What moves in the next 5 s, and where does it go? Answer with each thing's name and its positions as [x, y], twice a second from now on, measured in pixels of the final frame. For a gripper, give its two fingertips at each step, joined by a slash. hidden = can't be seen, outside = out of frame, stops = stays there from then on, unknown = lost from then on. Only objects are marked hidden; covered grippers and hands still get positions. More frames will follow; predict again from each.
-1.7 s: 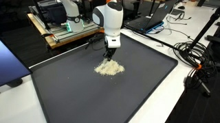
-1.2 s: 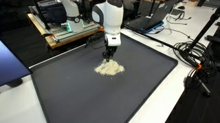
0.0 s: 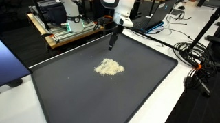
gripper: [110, 50]/[113, 46] [115, 46]/[115, 43] [122, 48]/[118, 45] [126, 54]/[120, 49] [124, 58]/[120, 50] [122, 61]/[122, 52] [117, 65]/[120, 54] [111, 68]/[117, 56] [104, 71]/[111, 58] [98, 71]/[106, 58] [92, 64]/[101, 53]

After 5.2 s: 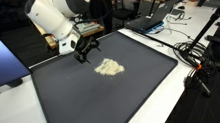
gripper: [90, 62]/[99, 52] [85, 59]/[94, 49] [87, 56]/[97, 47] [86, 51]/[96, 43] [88, 45]/[97, 37] [97, 42]/[105, 35] [102, 42]/[109, 37] [97, 46]/[104, 42] [109, 39]/[114, 36] [115, 41]/[115, 39] [121, 45]/[116, 42]

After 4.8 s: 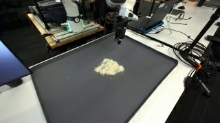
gripper: [119, 44]/[116, 42] [123, 45]/[116, 43] [125, 46]/[116, 44] [126, 49]/[117, 46] [123, 49]/[116, 44] [119, 47]/[114, 39] [116, 51]/[114, 43] [109, 57]/[109, 50] [105, 60]/[107, 54] [105, 62]/[108, 55] [107, 63]/[110, 56]

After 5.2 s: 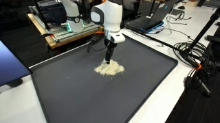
gripper: [108, 64]/[111, 57] [108, 66]/[111, 58] [108, 67]/[111, 59] [108, 66]/[110, 61] [110, 63]/[110, 62] [110, 62]/[110, 62] [110, 62]/[110, 62] [110, 63]/[111, 60] [111, 62]/[112, 54] [114, 56]/[115, 51] [115, 53]/[114, 48]

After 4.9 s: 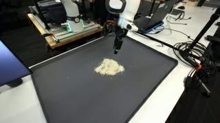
gripper: [115, 54]/[114, 49] [117, 50]/[114, 46] [123, 51]/[118, 47] [126, 54]/[120, 49] [124, 60]/[119, 51] [125, 60]/[122, 50] [123, 63]/[122, 51] [116, 67]/[117, 54] [108, 71]/[109, 56] [102, 73]/[103, 58] [100, 74]/[101, 59]

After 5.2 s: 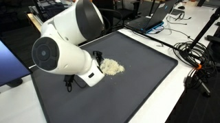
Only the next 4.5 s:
gripper: [100, 75]/[102, 61] [97, 75]/[99, 60] [94, 68]/[97, 55] [90, 65]/[94, 52] [89, 65]/[95, 53] [90, 65]/[97, 54] [92, 63]/[101, 53] [94, 62]/[102, 53] [95, 60]/[102, 52] [96, 59]/[103, 51]

